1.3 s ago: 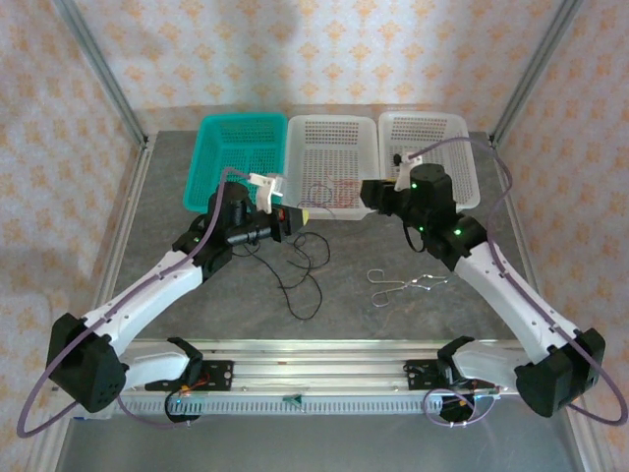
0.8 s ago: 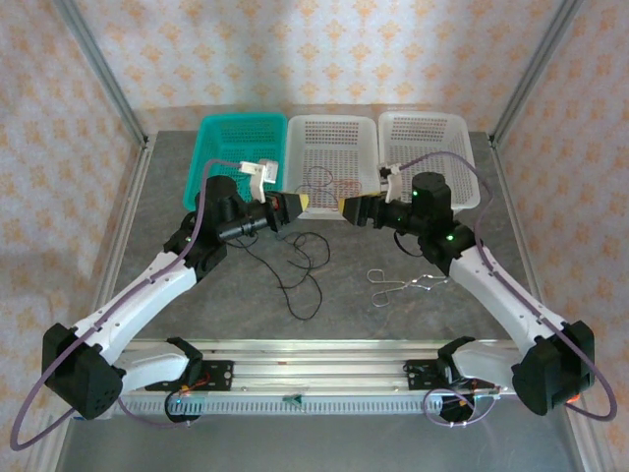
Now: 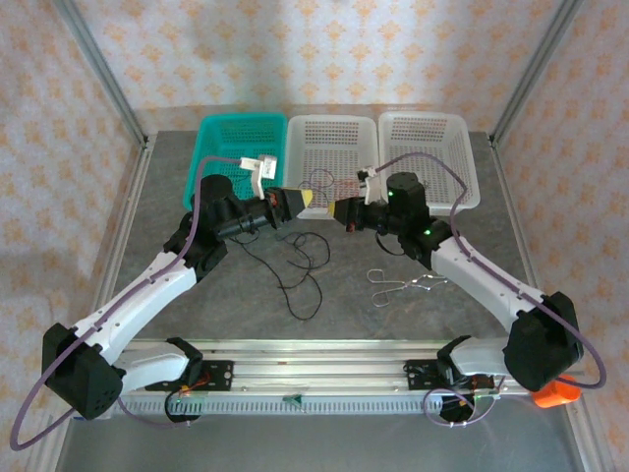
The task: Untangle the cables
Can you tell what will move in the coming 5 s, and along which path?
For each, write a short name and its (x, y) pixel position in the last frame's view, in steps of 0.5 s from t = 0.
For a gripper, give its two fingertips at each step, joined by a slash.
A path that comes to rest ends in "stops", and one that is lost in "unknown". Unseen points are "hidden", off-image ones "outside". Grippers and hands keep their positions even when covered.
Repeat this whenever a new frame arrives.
thin dark purple wire: (316, 184) (290, 184) (263, 183) (236, 183) stops
robot's left gripper: (311, 193)/(311, 193) (292, 181)/(292, 181) (271, 171)/(271, 171) (235, 158)/(235, 158) (233, 161)/(233, 161) (229, 170)/(240, 165) (232, 182)/(246, 177) (242, 238)/(255, 233) (243, 245)/(255, 239) stops
robot's right gripper: (331, 206)/(331, 206) (362, 200)/(362, 200) (361, 190)/(369, 191) (336, 203)/(346, 201) (316, 229)/(327, 226) (319, 241)/(330, 237) (314, 247)/(321, 244) (307, 265)/(314, 262) (306, 278)/(318, 270) (306, 279)/(315, 273) (310, 274)/(311, 273)

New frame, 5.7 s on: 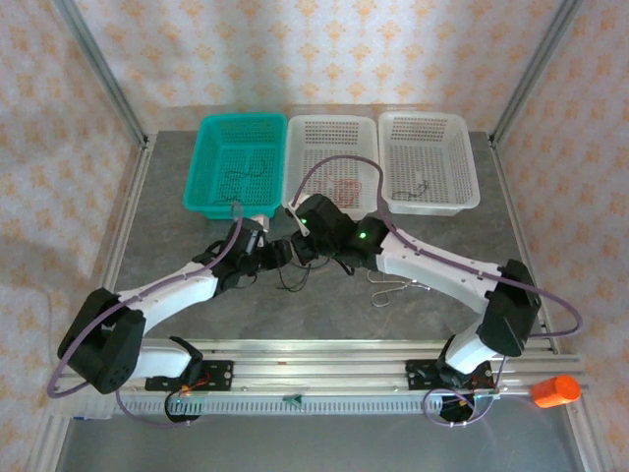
thick black cable: (290, 265) (298, 258) (304, 250) (311, 243) (316, 237) (315, 237) (312, 235) (297, 228) (288, 224) stops
looped black cable: (309, 258) (309, 259) (314, 259) (319, 259) (323, 259) (323, 259) (322, 259) (318, 255) (314, 253) stops
thin black wire: (294, 247) (296, 247) (299, 249) (303, 251) (306, 253) (306, 253) (305, 252) (301, 247) stops
robot's left gripper: (272, 253)/(289, 249) (281, 261)/(298, 259) (270, 234)/(290, 232) (291, 227)/(308, 231) (315, 237)/(330, 244) (322, 240)/(330, 243) (326, 241)/(326, 241) (316, 216)/(316, 216) (307, 198)/(307, 198) (311, 196)/(311, 196) (312, 196)/(312, 196)
robot's right gripper: (299, 238)/(299, 237) (306, 221)/(306, 221) (324, 204)/(325, 204) (329, 202)/(329, 202) (323, 203)/(323, 202) (320, 203)/(320, 203) (319, 203)/(330, 200) (361, 181)/(382, 179) (327, 222)/(338, 217) (310, 228)/(316, 226) (301, 226)/(305, 225)

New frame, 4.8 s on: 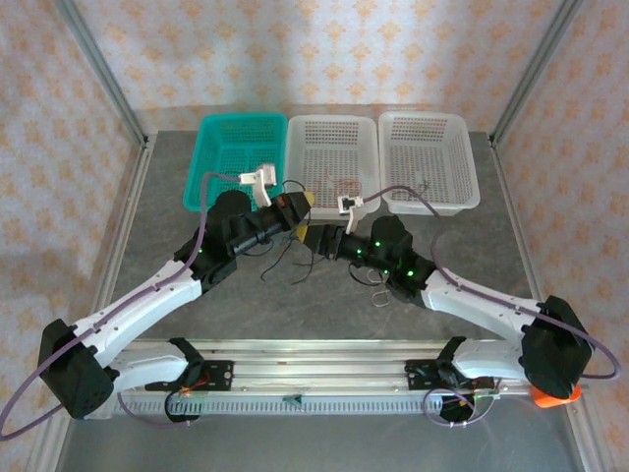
thick black cable: (290, 226) (288, 227) (308, 236) (325, 222) (326, 225) (329, 221) (345, 206) (377, 176) (399, 143) (429, 121) (425, 132)
robot's left gripper: (312, 196)/(312, 196) (313, 197)/(313, 197) (302, 203)/(314, 202) (278, 206)/(300, 206) (291, 225)/(308, 227) (303, 224)/(312, 226) (305, 237)/(305, 237) (303, 252)/(314, 254) (286, 244)/(313, 247) (278, 232)/(309, 236) (276, 234)/(307, 238)
robot's right gripper: (299, 230)/(305, 229) (304, 222)/(305, 222) (324, 218)/(324, 218) (333, 210)/(333, 210) (334, 211)/(334, 211) (333, 210)/(333, 209) (355, 190)/(355, 190) (390, 166)/(390, 166) (403, 130)/(403, 130) (439, 90)/(439, 90) (435, 103)/(435, 103)

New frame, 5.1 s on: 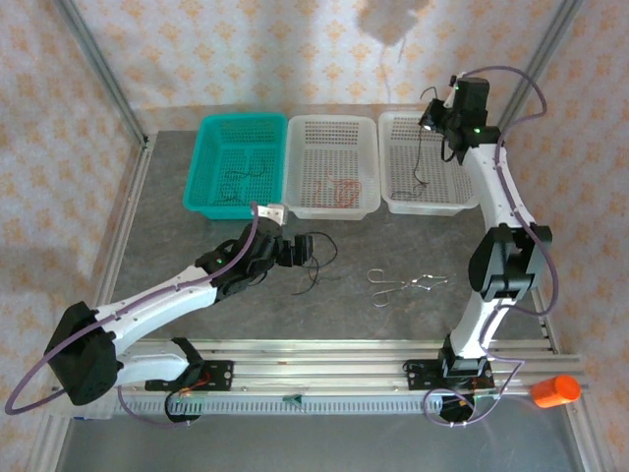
thick black cable: (423, 136) (416, 165) (412, 168) stops
robot's left gripper: (275, 235)/(307, 238) (276, 236)/(308, 239) (279, 241)/(306, 241) (274, 251)/(297, 245) (255, 249)/(272, 238) (253, 247)/(269, 236) (245, 242)/(260, 230) (245, 241)/(260, 229) (256, 243)/(273, 232) (271, 248)/(290, 240) (284, 253)/(306, 248)
robot's right gripper: (431, 111)/(431, 111) (419, 138)/(437, 145) (409, 139)/(434, 146) (358, 207)/(380, 207) (320, 261)/(337, 260) (317, 274)/(333, 268) (331, 283)/(345, 264) (327, 283)/(335, 269) (328, 279)/(329, 278) (330, 259)/(330, 258) (328, 241)/(328, 240)

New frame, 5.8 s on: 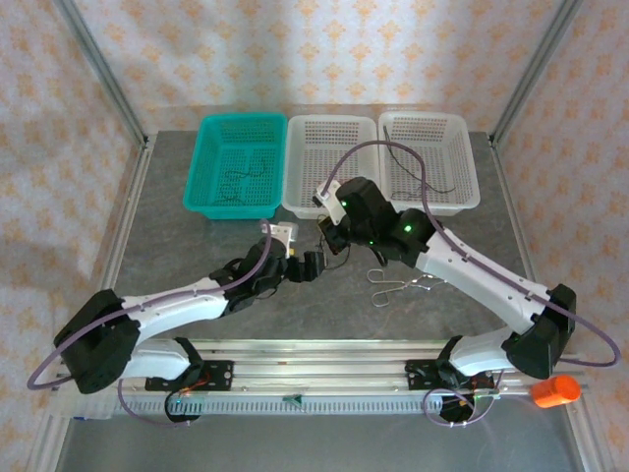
looped black cable: (328, 255) (315, 250) (304, 248) (301, 254) (299, 254) (299, 265) (299, 273) stops
thin black wire: (320, 237) (319, 225) (319, 213) (326, 204) (352, 174) (371, 169) (395, 171) (423, 166) (429, 161) (418, 169) (409, 177)
robot's left gripper: (293, 251)/(321, 255) (301, 244)/(328, 244) (301, 251)/(317, 249) (296, 259)/(309, 258) (294, 262)/(307, 261) (289, 260)/(309, 258) (290, 243)/(314, 241) (278, 228)/(300, 224) (270, 220)/(292, 213) stops
robot's right gripper: (324, 223)/(324, 223) (318, 219)/(318, 219) (330, 200)/(330, 200) (343, 186)/(343, 186) (375, 164)/(376, 164) (387, 152)/(387, 152) (411, 136)/(411, 136) (432, 130)/(432, 130) (440, 116)/(440, 116) (427, 141)/(427, 141) (415, 151)/(433, 155)

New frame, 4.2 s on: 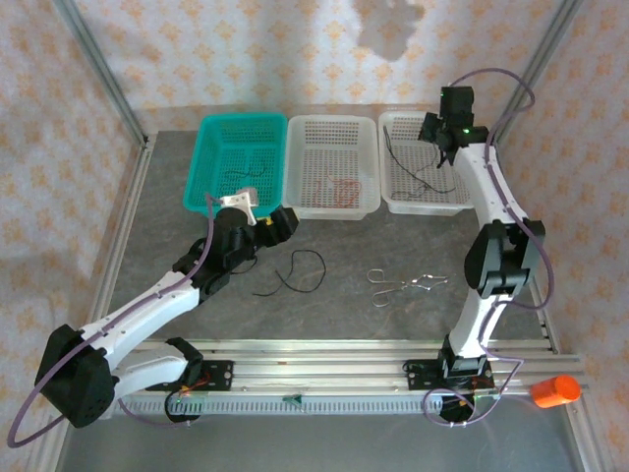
looped black cable: (298, 273) (298, 273) (298, 273) (298, 273) (298, 273) (298, 273) (298, 273) (298, 273) (298, 271) (300, 257) (316, 246)
thin black wire: (427, 163) (413, 172) (406, 179) stops
robot's left gripper: (270, 219)/(294, 212) (264, 218)/(293, 210) (269, 226)/(299, 221) (272, 233)/(301, 229) (260, 240)/(285, 231) (235, 245)/(250, 228) (233, 245)/(247, 227) (233, 245)/(247, 228) (233, 245)/(247, 228) (253, 249)/(271, 236) (284, 244)/(304, 240)
robot's right gripper: (436, 127)/(436, 127) (425, 147)/(425, 147) (412, 152)/(442, 159) (385, 153)/(413, 159) (328, 216)/(350, 222) (295, 253)/(315, 257) (287, 257)/(302, 260) (288, 261)/(296, 262) (292, 264)/(293, 264) (298, 246)/(299, 246) (325, 221)/(325, 221)

